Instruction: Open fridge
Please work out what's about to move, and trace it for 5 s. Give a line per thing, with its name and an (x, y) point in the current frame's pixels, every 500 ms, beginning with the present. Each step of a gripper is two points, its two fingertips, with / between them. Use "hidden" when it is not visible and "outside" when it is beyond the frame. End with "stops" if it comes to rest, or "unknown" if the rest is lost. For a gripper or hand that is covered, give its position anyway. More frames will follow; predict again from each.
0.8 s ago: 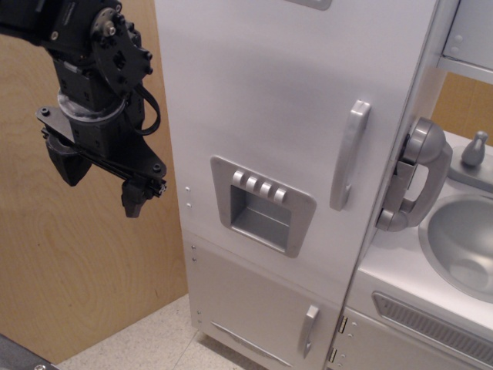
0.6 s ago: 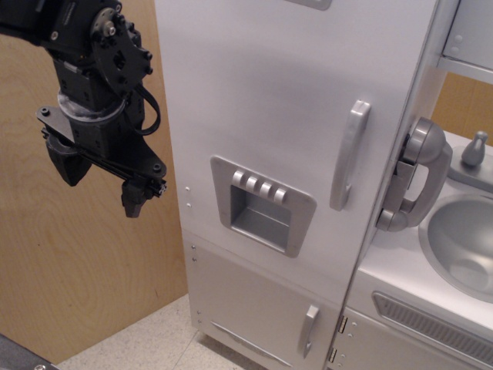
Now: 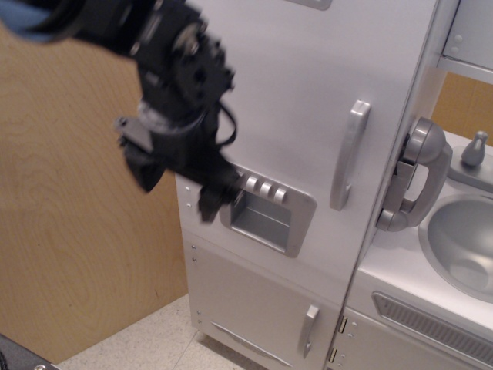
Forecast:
white fridge door with ice dispenser: (280, 123) (280, 123) (280, 123) (280, 123) (279, 125) (276, 127) (262, 140) (255, 144) stops
black two-finger gripper: (147, 191)/(206, 221) (225, 158)/(285, 186) (268, 151)/(328, 177) (303, 143)/(361, 167) (313, 152)/(356, 170) (318, 167)/(341, 178) (276, 195)/(293, 207) (224, 214)/(276, 248) (271, 240)/(330, 284) (331, 247)/(389, 295) (361, 231)/(418, 275)

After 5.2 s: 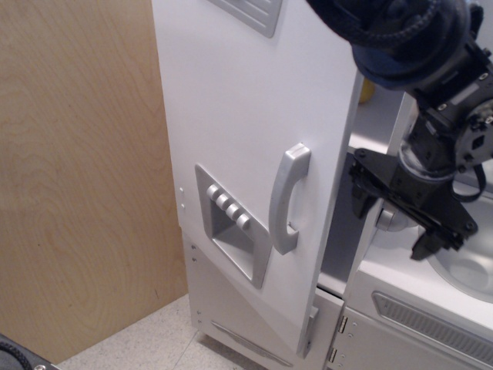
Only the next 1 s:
white fridge door with ice dispenser: (254, 145) (218, 158) (181, 172)
black two-finger gripper: (359, 218)/(415, 259) (290, 220)/(345, 263) (221, 223)/(274, 266)

